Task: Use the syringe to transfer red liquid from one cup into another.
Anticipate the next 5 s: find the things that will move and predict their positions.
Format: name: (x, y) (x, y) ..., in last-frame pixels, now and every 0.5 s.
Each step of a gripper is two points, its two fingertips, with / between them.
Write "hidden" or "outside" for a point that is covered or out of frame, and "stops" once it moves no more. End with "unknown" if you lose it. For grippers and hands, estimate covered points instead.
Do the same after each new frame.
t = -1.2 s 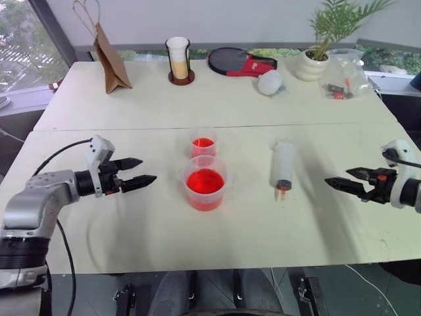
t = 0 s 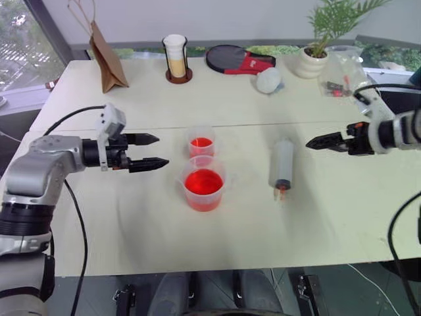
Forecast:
large clear plastic syringe: (284, 166) (285, 165) (279, 111) (240, 111) (210, 127) (204, 142) (203, 147) (206, 146) (205, 144) (206, 138) (222, 99)
left gripper: (160, 140)/(170, 161) (167, 141)/(177, 165) (164, 138)/(175, 160) (166, 112)/(175, 135) (174, 89)/(181, 115) (191, 84)/(193, 113) (205, 96)/(203, 115) (212, 111)/(207, 115) (210, 101)/(206, 108) (192, 98)/(195, 113) (163, 107)/(169, 120)
right gripper: (305, 145)/(322, 145) (276, 157)/(295, 157) (267, 105)/(278, 103) (229, 111)/(241, 104) (199, 133)/(213, 121) (193, 147)/(209, 134) (193, 152)/(208, 139) (195, 153)/(210, 141) (194, 152)/(209, 140) (195, 147)/(211, 136) (209, 108)/(226, 99)

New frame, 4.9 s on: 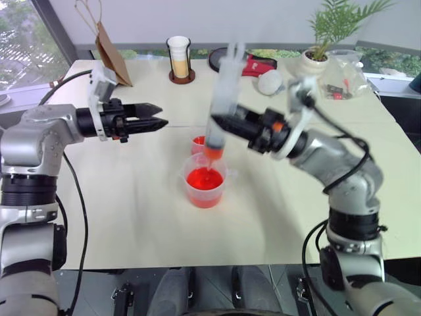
large clear plastic syringe: (223, 105) (216, 75) (204, 88) (199, 95) (199, 96) (200, 101) (201, 100) (223, 75) (269, 90) (284, 159) (282, 169)
left gripper: (162, 109)/(168, 122) (165, 99)/(174, 111) (170, 25)/(179, 39) (198, 33)/(200, 49) (201, 48)/(198, 53) (200, 60)/(197, 65) (199, 59)/(199, 65) (178, 70)/(187, 85) (156, 127)/(169, 146) (155, 149)/(168, 169) (148, 149)/(161, 168)
right gripper: (210, 116)/(227, 107) (205, 78)/(220, 70) (194, 92)/(209, 83) (190, 101)/(205, 92) (189, 103)/(204, 92) (190, 106)/(204, 96) (191, 103)/(206, 93) (215, 69)/(229, 64) (263, 76)/(275, 77) (283, 142)/(297, 142) (301, 136)/(314, 138)

